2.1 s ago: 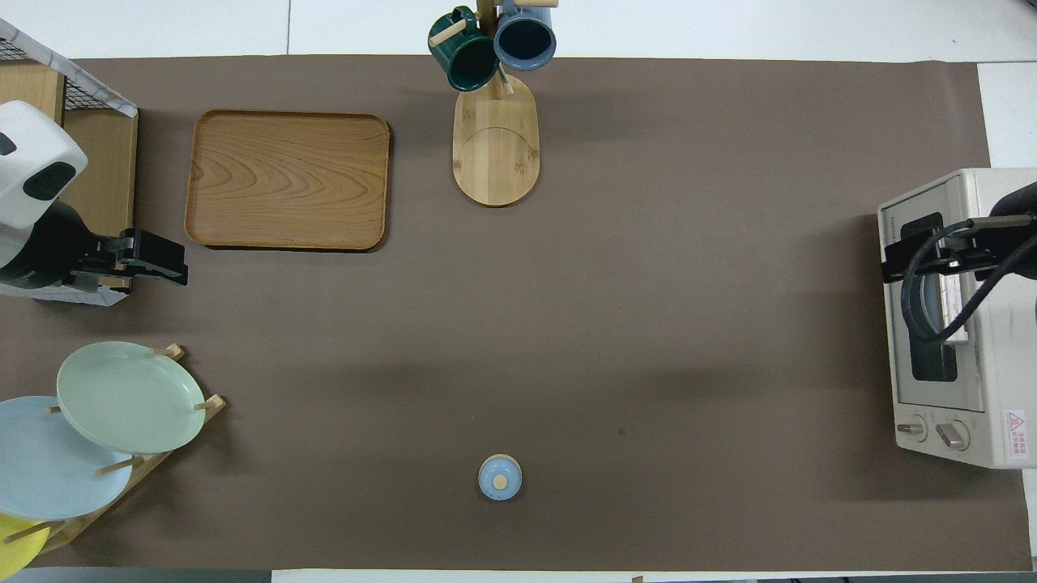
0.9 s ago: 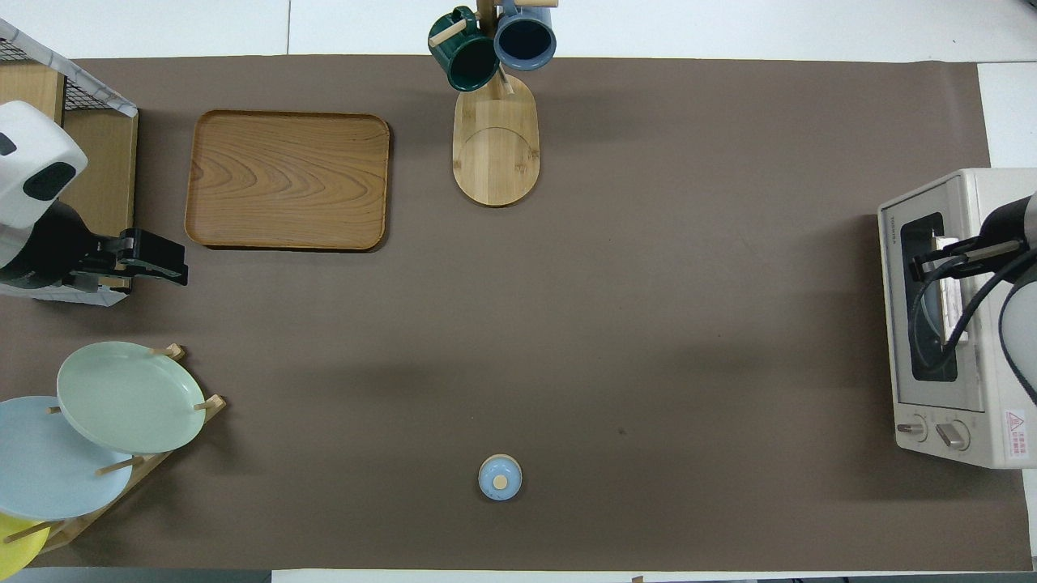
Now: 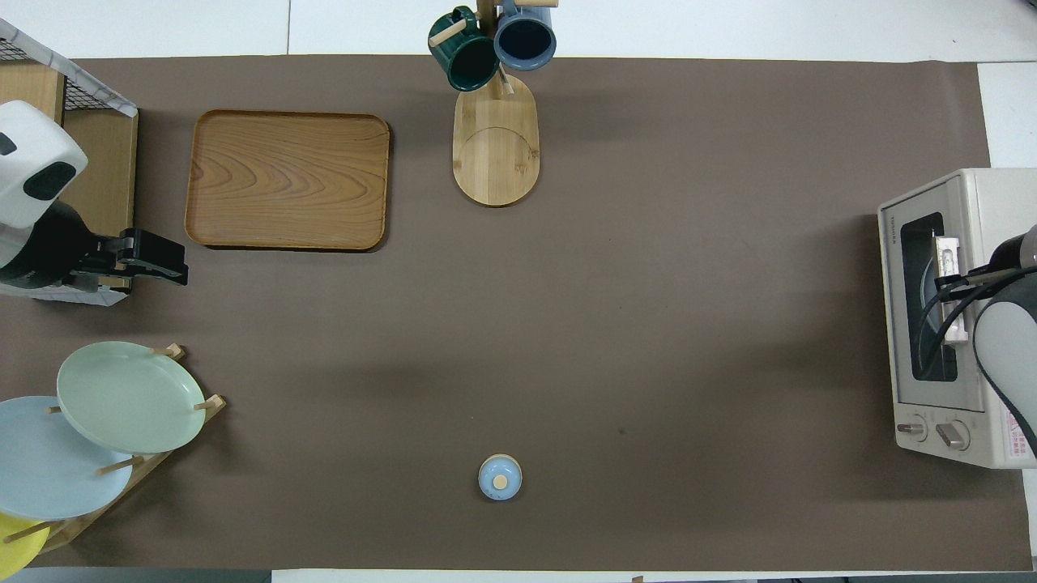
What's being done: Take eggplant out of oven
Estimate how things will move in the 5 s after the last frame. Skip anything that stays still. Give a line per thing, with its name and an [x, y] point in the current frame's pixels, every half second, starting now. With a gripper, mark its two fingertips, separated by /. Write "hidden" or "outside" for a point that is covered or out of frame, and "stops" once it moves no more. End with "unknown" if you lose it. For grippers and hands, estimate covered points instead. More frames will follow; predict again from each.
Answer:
toaster oven door: [930, 295] [896, 297] [855, 301] [845, 303] stops
robot's right gripper: [954, 291]/[953, 291] [927, 292]/[926, 292] [811, 296]/[810, 296] [784, 296]/[784, 296] [778, 298]/[777, 298] [773, 300]/[772, 300] [770, 299]/[769, 299] [860, 297]/[821, 300] [864, 300]/[844, 303] [842, 300]/[840, 301] [644, 330]/[642, 331]

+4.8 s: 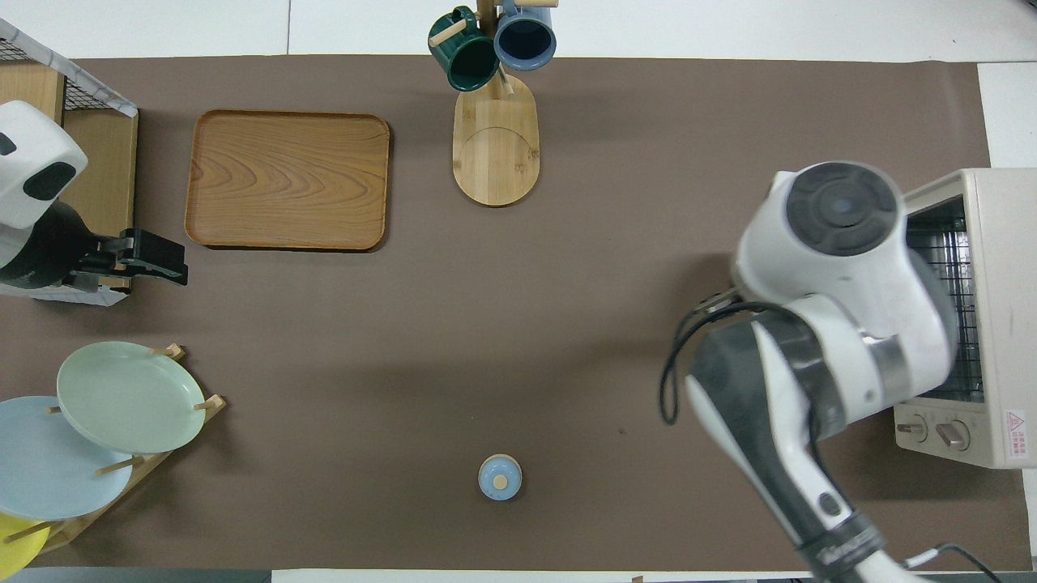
toaster oven door: [839, 304] [839, 304] [839, 304] [839, 304] [839, 304] [839, 304] [839, 304] [842, 303] [870, 298] [922, 295] [930, 295]
light blue plate: hidden [611, 317] [501, 322] [498, 323] [497, 324] [497, 324] [497, 324] [497, 324] [505, 320] stops
purple eggplant: hidden [614, 316] [523, 317] hidden [494, 325] [494, 325] [494, 325] [494, 325] [496, 323] [485, 302] [362, 223]
robot's left gripper: [177, 272]/[92, 279] [177, 272]/[92, 279] [177, 272]/[92, 279] [177, 272]/[92, 279] [179, 272]/[94, 280] [304, 286]/[223, 298] [465, 309]/[401, 325] [527, 320]/[473, 337] [519, 326]/[488, 336] [502, 311]/[487, 316] [369, 226]/[353, 230]
robot's right gripper: [753, 298]/[751, 299] [553, 344]/[551, 344] [445, 339]/[443, 339] [462, 316]/[438, 320] [619, 268]/[618, 268] [726, 305]/[726, 306] [771, 301]/[771, 301] [775, 298]/[775, 299] [821, 279]/[821, 279] [922, 272]/[921, 273] [984, 269]/[952, 284]

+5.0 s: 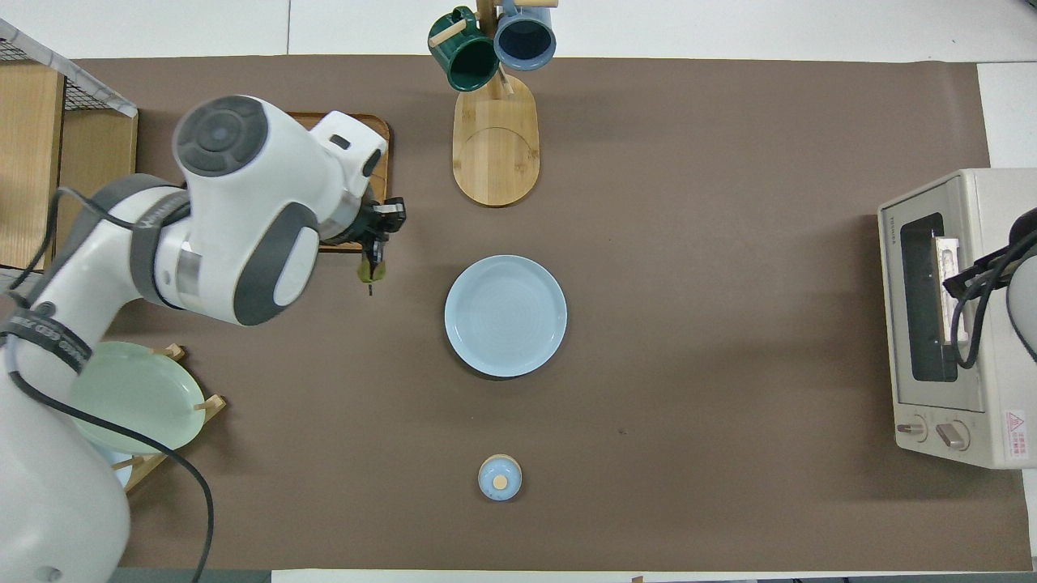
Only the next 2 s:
purple eggplant: [366, 225] [279, 176] stops
robot's left gripper: [378, 229]/[362, 233] [288, 188]/[273, 190] [292, 174]/[277, 176] [285, 160]/[230, 165] [196, 186]/[121, 193]
robot's right gripper: [983, 272]/[954, 286] [976, 254]/[896, 278] [957, 252]/[876, 274] [983, 254]/[899, 271] [992, 255]/[907, 272]

